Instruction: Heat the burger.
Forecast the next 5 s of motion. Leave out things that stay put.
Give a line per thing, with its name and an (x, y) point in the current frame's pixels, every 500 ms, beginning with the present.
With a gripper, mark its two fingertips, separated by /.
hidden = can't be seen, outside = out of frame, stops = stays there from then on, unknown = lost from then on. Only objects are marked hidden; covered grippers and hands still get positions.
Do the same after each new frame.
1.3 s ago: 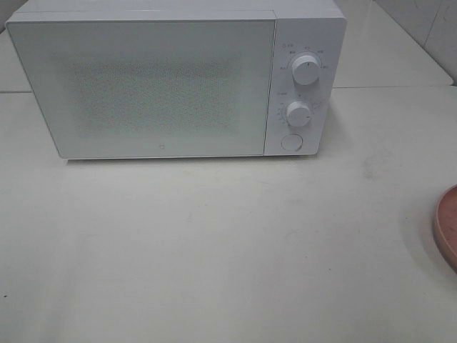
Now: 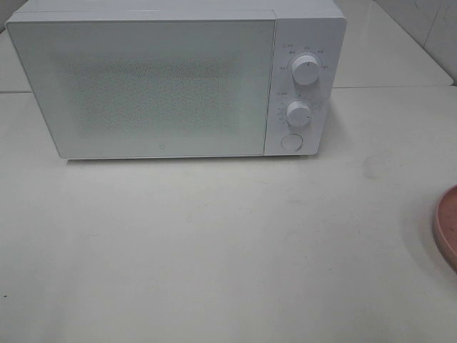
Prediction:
black robot gripper: outside outside outside (433, 75)/(438, 74) (382, 94)/(388, 93) (339, 115)/(345, 114) (312, 155)/(318, 154) (313, 152)/(318, 153) (327, 147)/(328, 152) (332, 155)/(332, 161) (320, 159)/(321, 164)

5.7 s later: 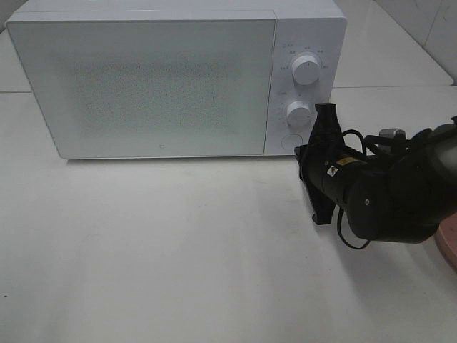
white microwave door: (151, 88) (151, 88) (151, 88) (149, 96) (136, 119) (97, 154) (81, 165) stops
black robot gripper: (296, 149)/(297, 154) (294, 146)/(295, 151) (291, 143)/(292, 148) (289, 140)/(290, 144) (287, 137)/(288, 141) (289, 138)/(290, 142) (296, 143)/(297, 148) (293, 166)/(295, 170) (294, 204)/(299, 207) (331, 232)/(338, 235) (370, 230)/(388, 229)

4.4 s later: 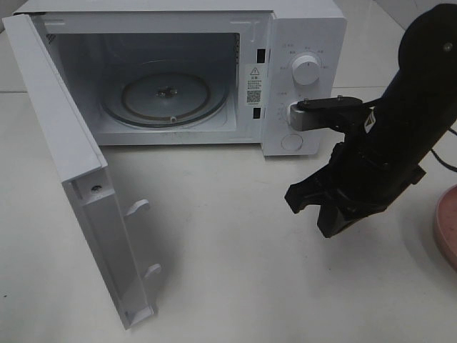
black robot gripper: (323, 233)/(328, 236) (362, 230)/(378, 230) (401, 227)/(427, 224) (424, 230)/(456, 223) (424, 242)/(456, 231) (427, 248)/(455, 238) (432, 250)/(451, 244) (437, 253)/(448, 250) (447, 249)/(453, 247) (453, 242)/(456, 239) (453, 230)/(454, 230)

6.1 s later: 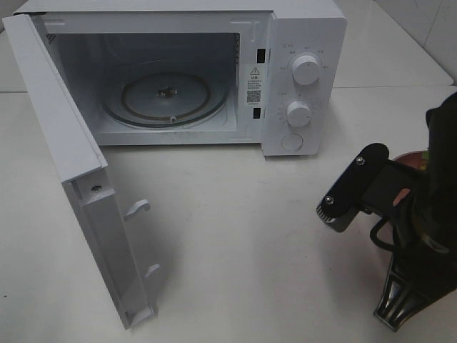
pink plate: (448, 206) (414, 209) (378, 191) (337, 184) (293, 190) (276, 178) (258, 171) (253, 156) (245, 144) (203, 142) (182, 130)
burger: (456, 168) (420, 171) (371, 151) (317, 148) (264, 156) (246, 144) (226, 141) (224, 125) (220, 111) (179, 113) (160, 103)
black robot gripper: (436, 204)/(436, 214) (423, 197)/(421, 208) (403, 167)/(400, 183) (363, 160)/(363, 176) (320, 164)/(322, 180) (303, 147)/(306, 163) (293, 136)/(296, 151) (295, 109)/(295, 124) (295, 97)/(294, 112) (247, 96)/(247, 110) (220, 84)/(221, 99)

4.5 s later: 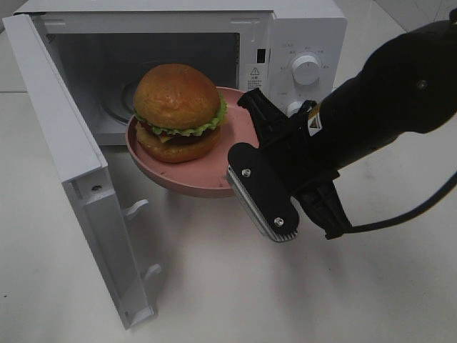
pink plate: (203, 142) (182, 130) (167, 121) (158, 111) (154, 99) (161, 80) (168, 93) stops
burger: (179, 113) (160, 103) (149, 96) (144, 86) (141, 74) (146, 57) (151, 69) stops
black robot gripper: (247, 96)/(247, 110) (220, 84)/(221, 99) (200, 78)/(201, 92) (189, 71)/(189, 85) (182, 63)/(183, 76) (186, 57)/(186, 69) (191, 74)/(191, 85) (188, 66)/(186, 101) (196, 60)/(189, 132) (215, 56)/(207, 157) (273, 72)/(253, 182)

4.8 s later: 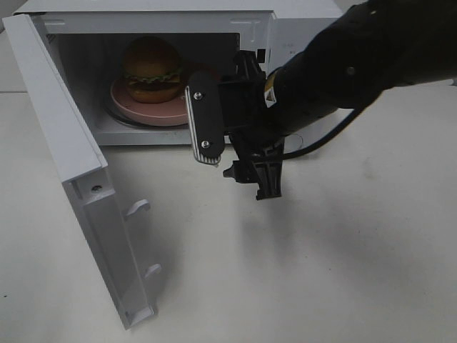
black robot gripper: (237, 59)/(226, 174) (328, 90)/(293, 195) (418, 121)/(361, 216) (456, 161)/(445, 237) outside outside outside outside outside outside outside

